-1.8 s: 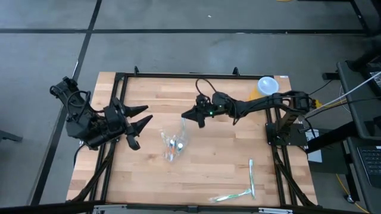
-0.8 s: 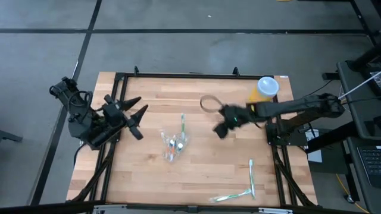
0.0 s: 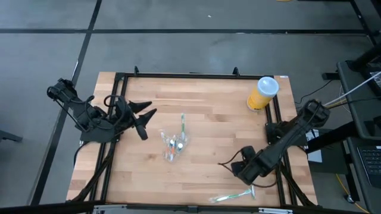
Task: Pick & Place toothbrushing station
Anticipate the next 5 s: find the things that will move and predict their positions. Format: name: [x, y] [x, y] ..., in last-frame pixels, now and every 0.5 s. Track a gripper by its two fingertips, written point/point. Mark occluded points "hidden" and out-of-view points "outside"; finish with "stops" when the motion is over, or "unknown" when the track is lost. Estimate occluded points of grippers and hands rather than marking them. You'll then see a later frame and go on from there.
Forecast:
wrapped green toothbrush: [252, 179] [252, 179] [252, 179] [250, 172] [216, 138] [188, 122] [181, 126] [180, 131] [178, 132] stops
wrapped green toothbrush: [231, 196] [231, 196] [231, 196] [231, 196] [220, 193] stops
robot's left gripper: [152, 102]/[157, 108] [154, 106]/[158, 111] [154, 106]/[158, 111] [154, 106]/[158, 111] [154, 104]/[157, 110] [153, 104]/[157, 110] [153, 106]/[157, 112] [153, 106]/[157, 112] [154, 107]/[157, 113] [145, 119]/[147, 125] [131, 132]/[132, 139]
robot's right gripper: [242, 168]/[249, 167] [251, 168]/[257, 166] [250, 168]/[255, 167] [245, 166]/[246, 166] [213, 132]/[213, 132] [187, 113]/[187, 113] [177, 118]/[177, 118] [177, 125]/[177, 125] [177, 126]/[180, 123] [178, 126]/[183, 119] [204, 152]/[207, 144]

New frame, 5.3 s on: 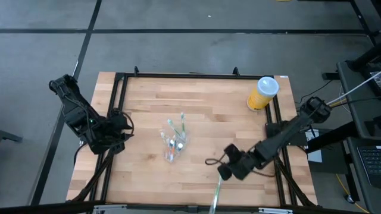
wrapped green toothbrush: [217, 193] [217, 193] [217, 192] [215, 184] [203, 150] [191, 115] [184, 121] [182, 127] [182, 131] [183, 132] [185, 131]
robot's left gripper: [133, 129]/[134, 135] [133, 128]/[135, 134] [133, 128]/[135, 134] [134, 128]/[135, 134] [134, 128]/[136, 133] [136, 123]/[138, 128] [138, 125]/[140, 131] stops
robot's right gripper: [218, 170]/[224, 165] [221, 183]/[229, 181] [214, 183]/[220, 182] [215, 176]/[215, 176] [204, 143]/[204, 143] [192, 114]/[192, 114] [184, 118]/[184, 118] [184, 123]/[184, 123] [185, 127]/[185, 127] [185, 128]/[186, 127] [183, 133]/[188, 126]

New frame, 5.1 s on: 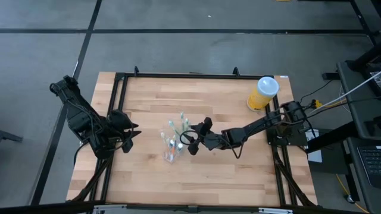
robot's left gripper: [139, 126]/[141, 132] [136, 118]/[138, 124] [142, 114]/[142, 119] [143, 111]/[144, 115] [149, 114]/[149, 118] [152, 118]/[152, 121] [153, 123]/[153, 126] [153, 123]/[153, 126] [150, 129]/[149, 131] stops
robot's right gripper: [183, 134]/[188, 126] [209, 127]/[214, 121] [234, 115]/[234, 110] [243, 105]/[243, 101] [246, 102]/[246, 97] [248, 105]/[248, 99] [253, 104]/[253, 98] [268, 99]/[265, 93] [267, 105]/[265, 97] [255, 118]/[255, 108] [241, 136]/[239, 126]

